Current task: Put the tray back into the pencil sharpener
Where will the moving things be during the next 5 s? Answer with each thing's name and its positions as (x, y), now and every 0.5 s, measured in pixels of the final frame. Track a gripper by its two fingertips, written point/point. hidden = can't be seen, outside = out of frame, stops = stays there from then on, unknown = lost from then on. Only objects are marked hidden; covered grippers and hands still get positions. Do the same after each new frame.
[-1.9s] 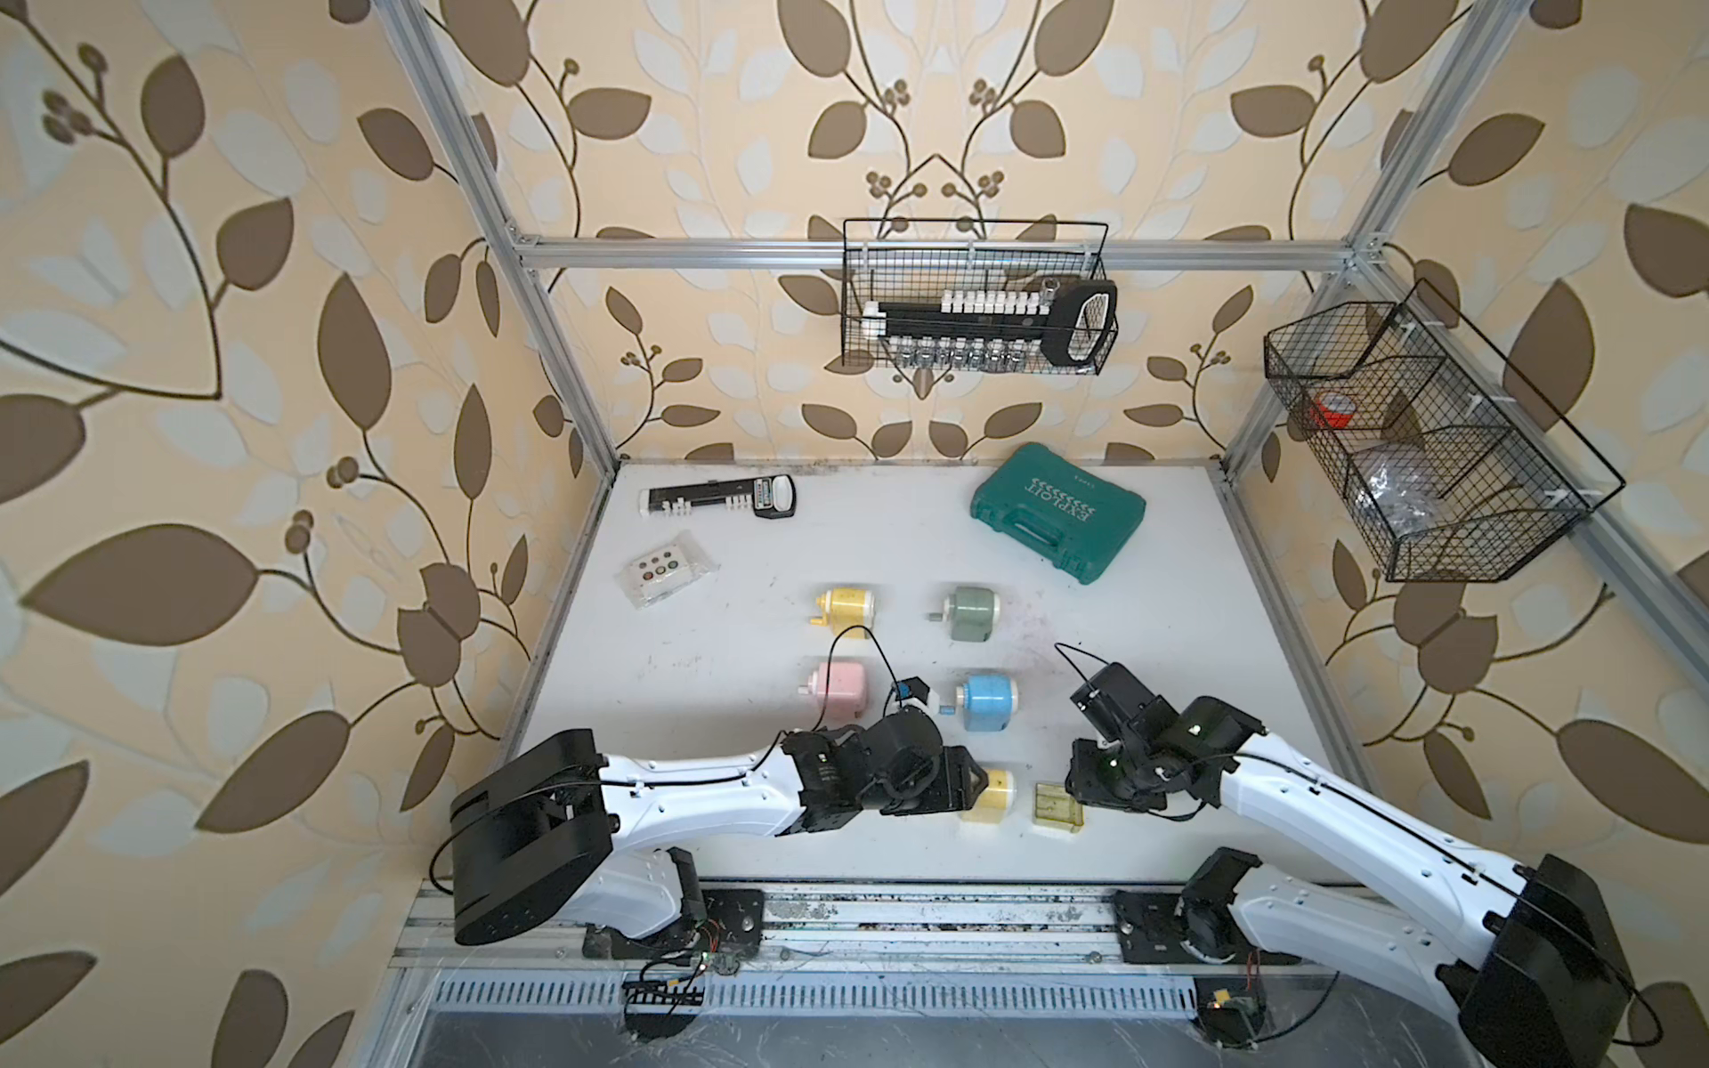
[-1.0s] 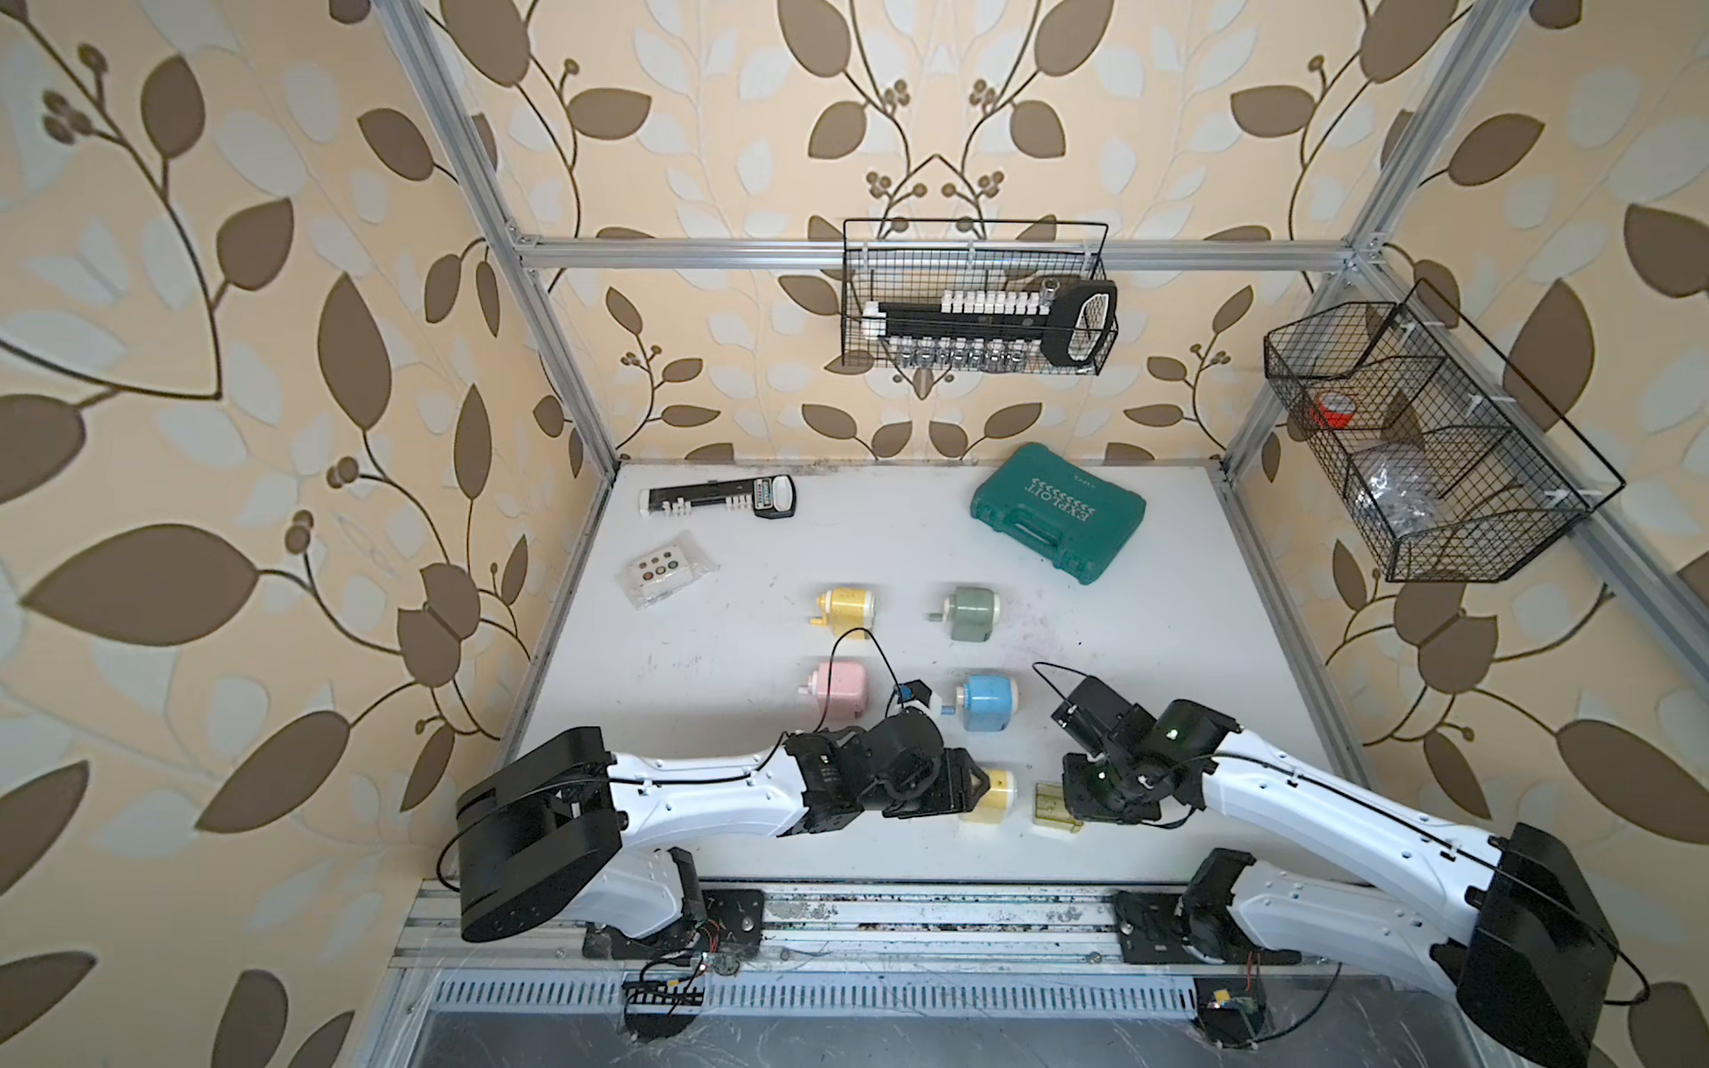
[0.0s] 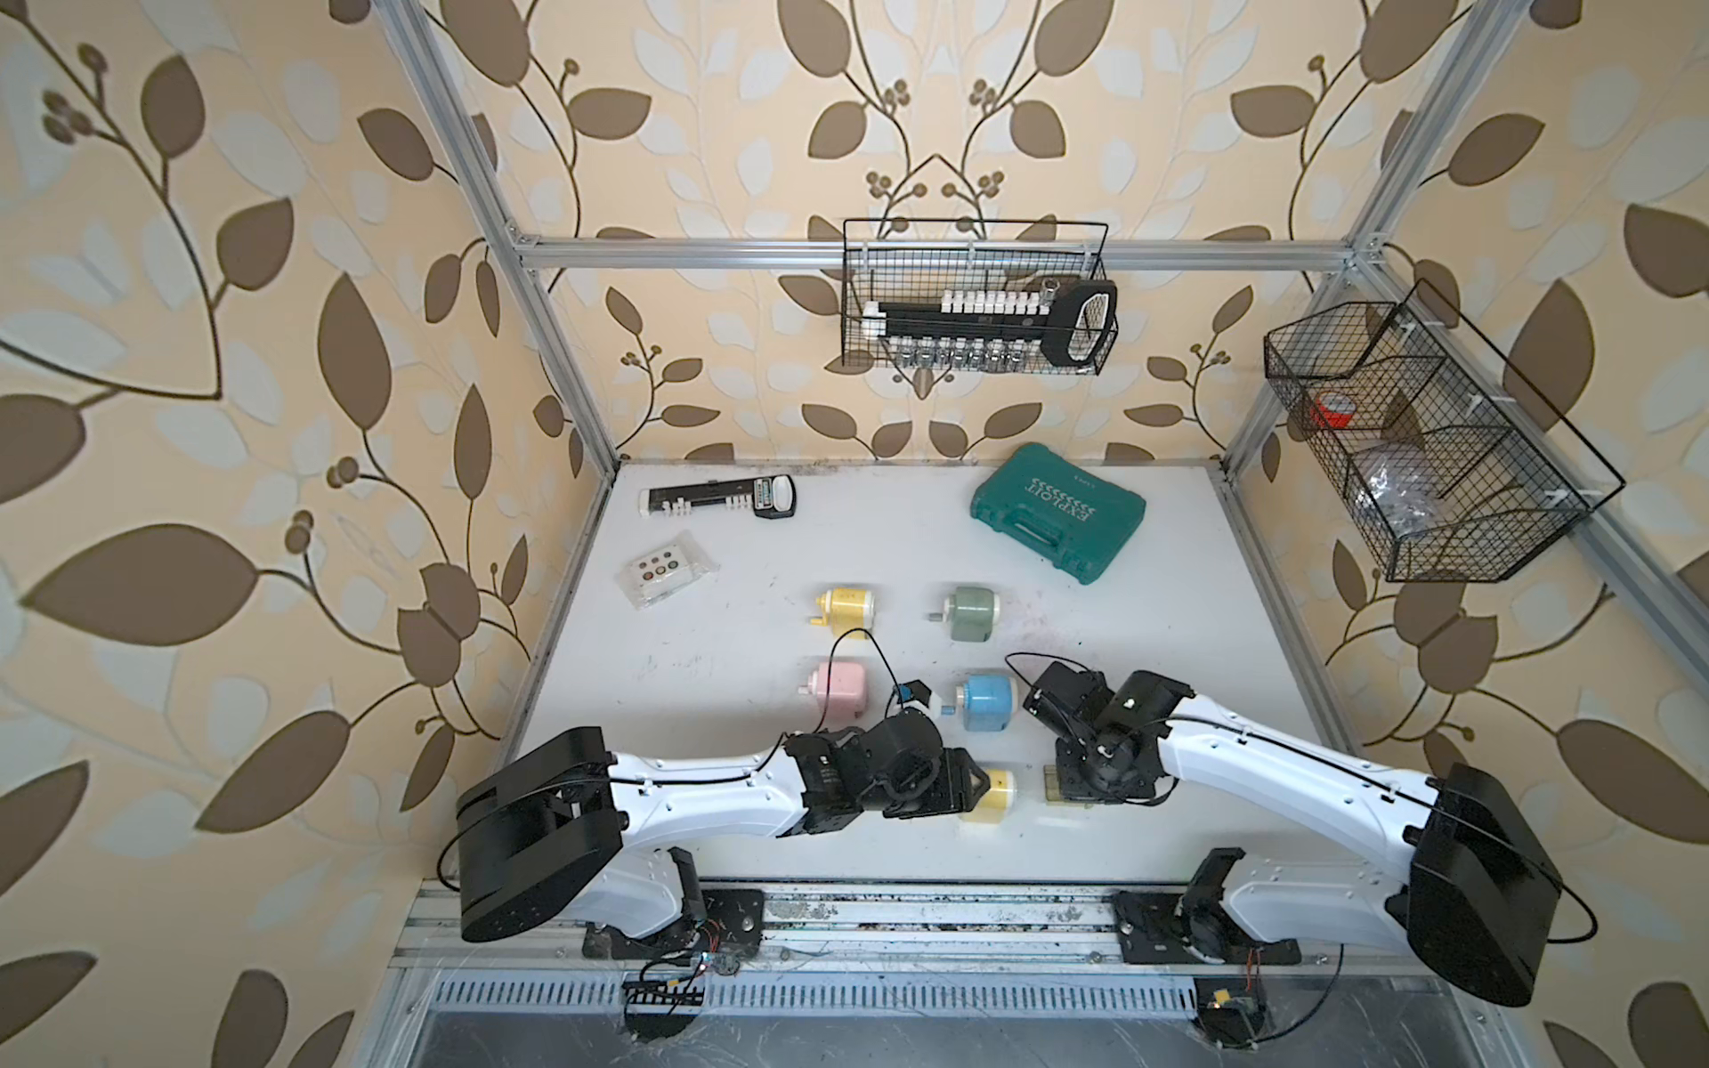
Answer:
translucent yellow tray: (1063, 788) (1055, 793) (1031, 796) (1022, 793) stops
robot's right gripper: (1091, 788)/(1091, 788) (1080, 794)/(1080, 794) (1054, 800)/(1054, 800) (1046, 799)/(1046, 799) (1042, 800)/(1043, 800) (1035, 803)/(1039, 803) (1022, 794)/(1025, 794) (1037, 778)/(1053, 779) (1071, 780)/(1072, 780) (1040, 788)/(1040, 788) (1026, 786)/(1026, 786)

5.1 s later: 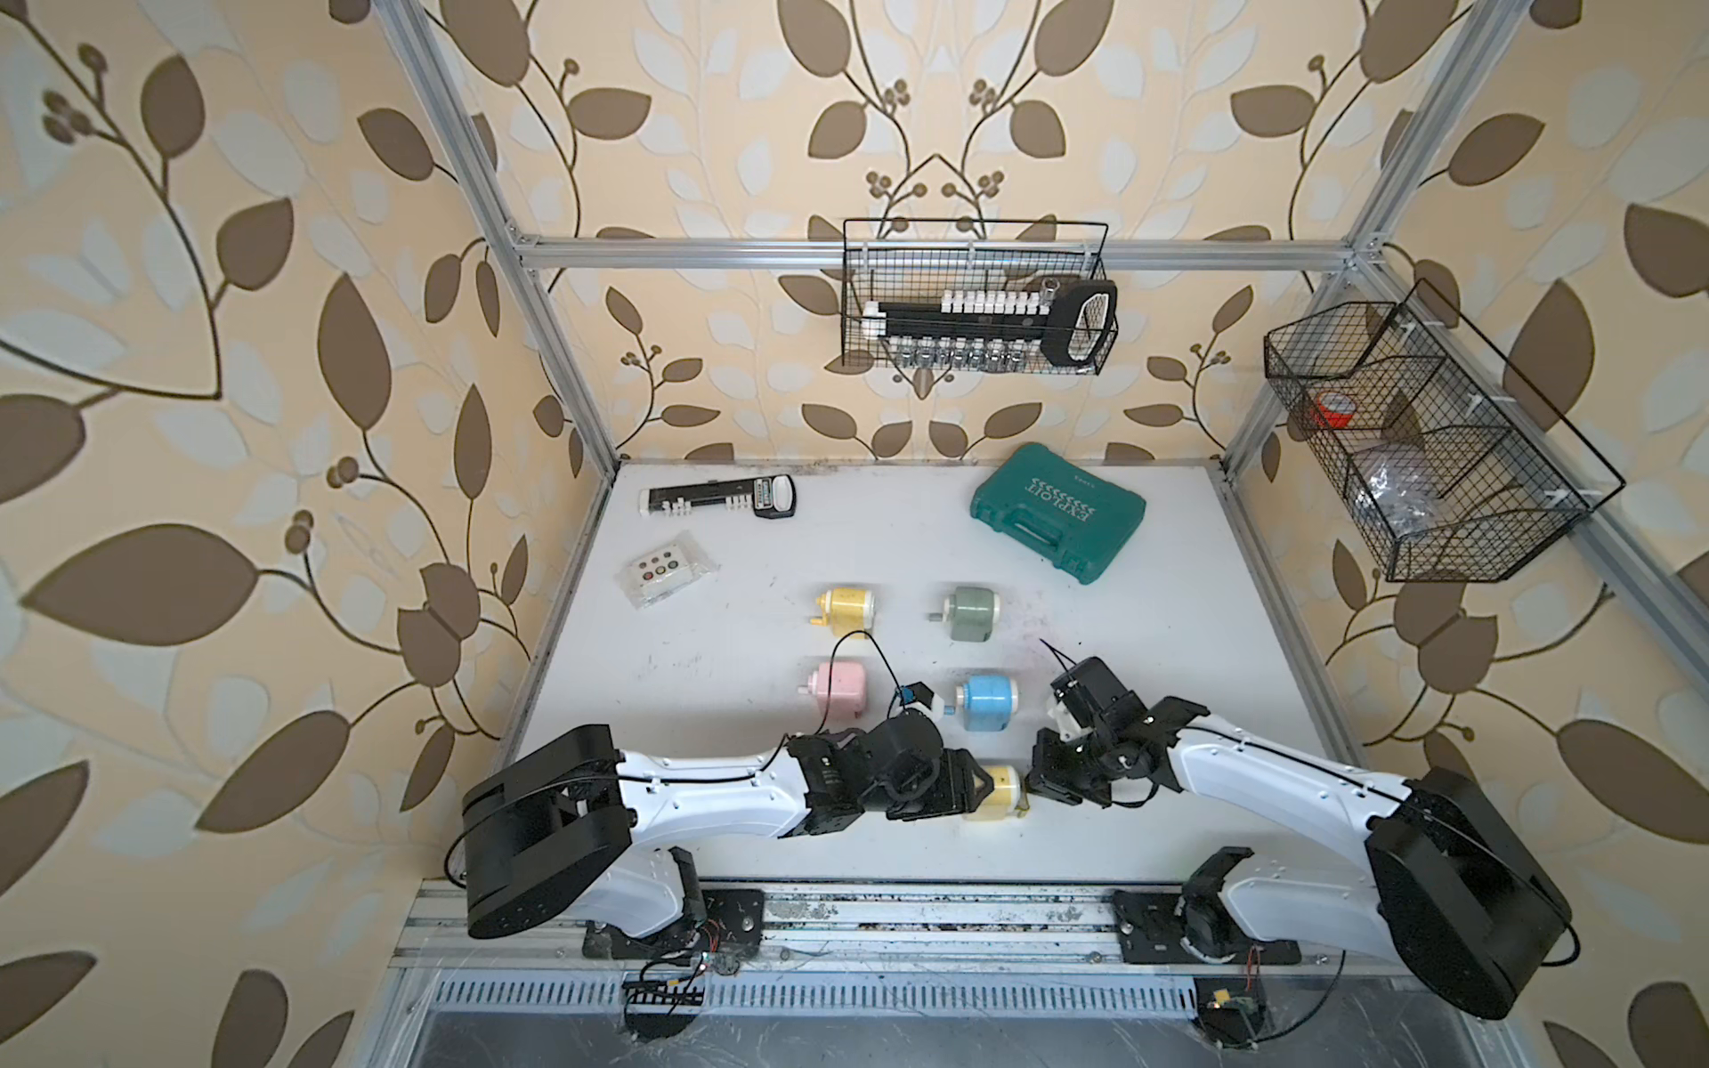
robot's left gripper: (952, 789)/(990, 783) (952, 789)/(990, 783) (952, 789)/(990, 783) (940, 793)/(989, 784) (924, 738)/(983, 738) (799, 632)/(864, 632) (694, 624)/(761, 607) (650, 642)/(716, 620) (664, 640)/(727, 625) stops
robot's right gripper: (1026, 788)/(1026, 788) (1020, 791)/(1020, 792) (1014, 801)/(1014, 801) (1047, 788)/(1047, 788) (1054, 756)/(1064, 758) (1074, 660)/(1104, 659) (1100, 599)/(1173, 602) (1119, 614)/(1187, 620) stops

